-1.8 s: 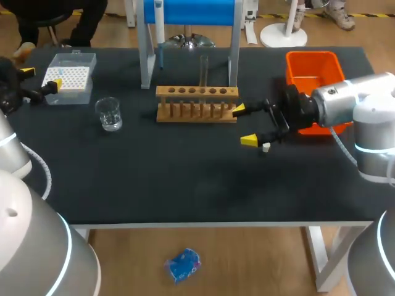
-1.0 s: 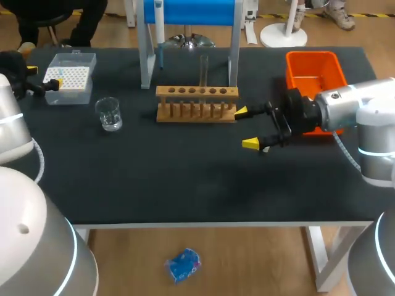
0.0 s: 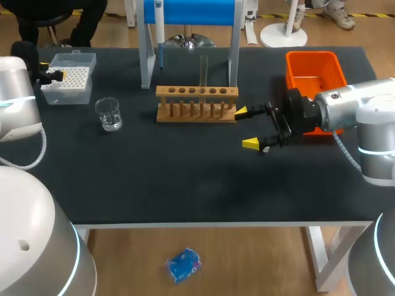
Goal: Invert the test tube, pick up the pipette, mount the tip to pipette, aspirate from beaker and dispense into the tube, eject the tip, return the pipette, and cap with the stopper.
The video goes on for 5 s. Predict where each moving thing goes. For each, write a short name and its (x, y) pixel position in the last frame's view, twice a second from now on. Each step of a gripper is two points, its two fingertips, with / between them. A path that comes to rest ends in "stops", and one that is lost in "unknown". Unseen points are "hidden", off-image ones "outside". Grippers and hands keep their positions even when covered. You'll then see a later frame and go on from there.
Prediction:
translucent blue pipette tip: hidden hidden hidden hidden hidden hidden (62, 74) (60, 67) (58, 60) (70, 55) (107, 64)
robot's left gripper: (50, 66)/(65, 73) (54, 67)/(64, 71) (56, 67)/(65, 70) (57, 67)/(65, 70) (60, 68)/(62, 69) (61, 68)/(63, 69) (61, 66)/(62, 67) (59, 61)/(61, 62) (56, 51)/(58, 52) (69, 46)/(71, 47) (108, 55)/(109, 57)
robot's right gripper: (240, 143)/(232, 119) (240, 143)/(232, 119) (240, 143)/(232, 119) (240, 143)/(232, 119) (240, 143)/(232, 119) (240, 143)/(232, 119) (240, 143)/(232, 119) (240, 143)/(232, 119) (240, 143)/(232, 119) (240, 144)/(232, 120) (248, 154)/(237, 126)

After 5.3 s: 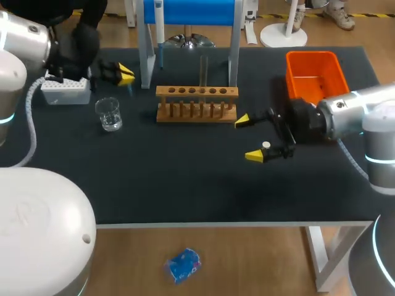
translucent blue pipette tip: (129, 84) (151, 101) (153, 102) (176, 105) (192, 110) (196, 111) (198, 113) (199, 114) (198, 115) (209, 125) (233, 133)
robot's left gripper: (131, 75)/(132, 77) (155, 93)/(155, 96) (157, 95)/(157, 97) (179, 100)/(180, 102) (196, 104)/(196, 106) (201, 105)/(201, 107) (202, 107)/(202, 109) (203, 108)/(203, 110) (204, 100)/(204, 106) (184, 71)/(189, 94) (168, 65)/(178, 90)
robot's right gripper: (244, 156)/(234, 128) (231, 144)/(222, 118) (229, 144)/(220, 117) (219, 138)/(211, 114) (204, 132)/(197, 108) (196, 126)/(191, 110) (193, 122)/(190, 112) (191, 119)/(190, 115) (191, 118)/(191, 116) (200, 126)/(200, 124) (227, 134)/(226, 133)

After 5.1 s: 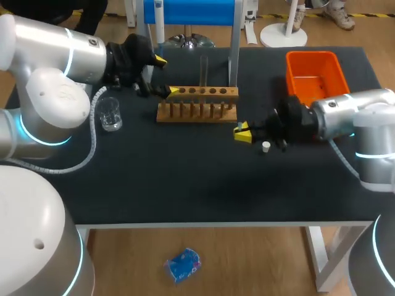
translucent blue pipette tip: (239, 134) (248, 138) stops
robot's left gripper: (166, 65)/(177, 89) (148, 50)/(167, 69) (145, 32)/(170, 43) (153, 30)/(178, 40) (146, 24)/(173, 30) (145, 16)/(173, 20) (147, 13)/(170, 17) (148, 12)/(168, 14) (150, 11)/(166, 13) (151, 11)/(165, 13) (154, 11)/(162, 12)
robot's right gripper: (232, 136)/(231, 134) (242, 140)/(241, 138) stops

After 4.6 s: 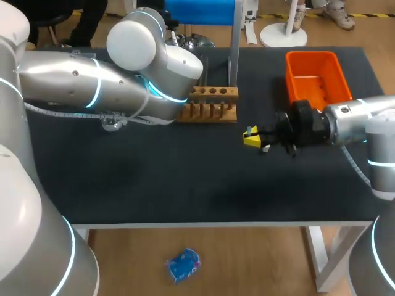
white and blue pipette: hidden hidden hidden hidden hidden (165, 26) (183, 42) (198, 54) (207, 57) (213, 53) (217, 58)
robot's left gripper: (151, 11)/(164, 13) (154, 11)/(161, 12) (152, 2)/(160, 3) outside outside/(163, 0) (163, 11)/(171, 13) (183, 28)/(190, 32) (208, 42)/(213, 48) (211, 41)/(216, 47) (218, 37)/(222, 43) (224, 42)/(226, 48)

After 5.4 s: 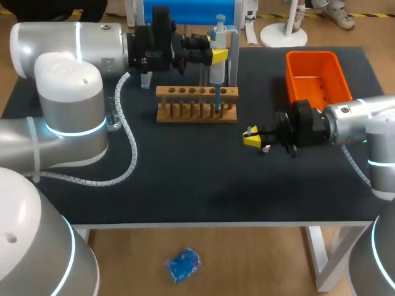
translucent blue pipette tip: (248, 138) (236, 135) (224, 132) (220, 129) (216, 125) (214, 121) stops
robot's right gripper: (242, 140)/(241, 138) (231, 137)/(231, 135) (218, 134)/(217, 132) (213, 131)/(213, 129) (208, 126)/(207, 124) (208, 122)/(207, 121) (207, 121)/(206, 119) (206, 123)/(206, 121) stops

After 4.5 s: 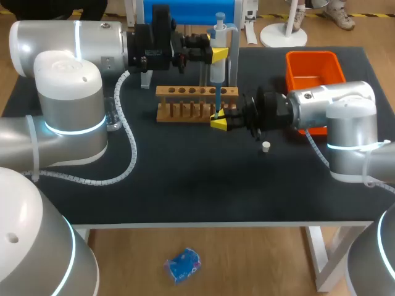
robot's right gripper: (208, 123)/(208, 121) (209, 123)/(209, 121) (208, 122)/(207, 120) (209, 121)/(208, 119) (208, 120)/(207, 118) (207, 119)/(207, 117) (207, 117)/(207, 115) (207, 116)/(206, 114) (207, 115)/(207, 113) stops

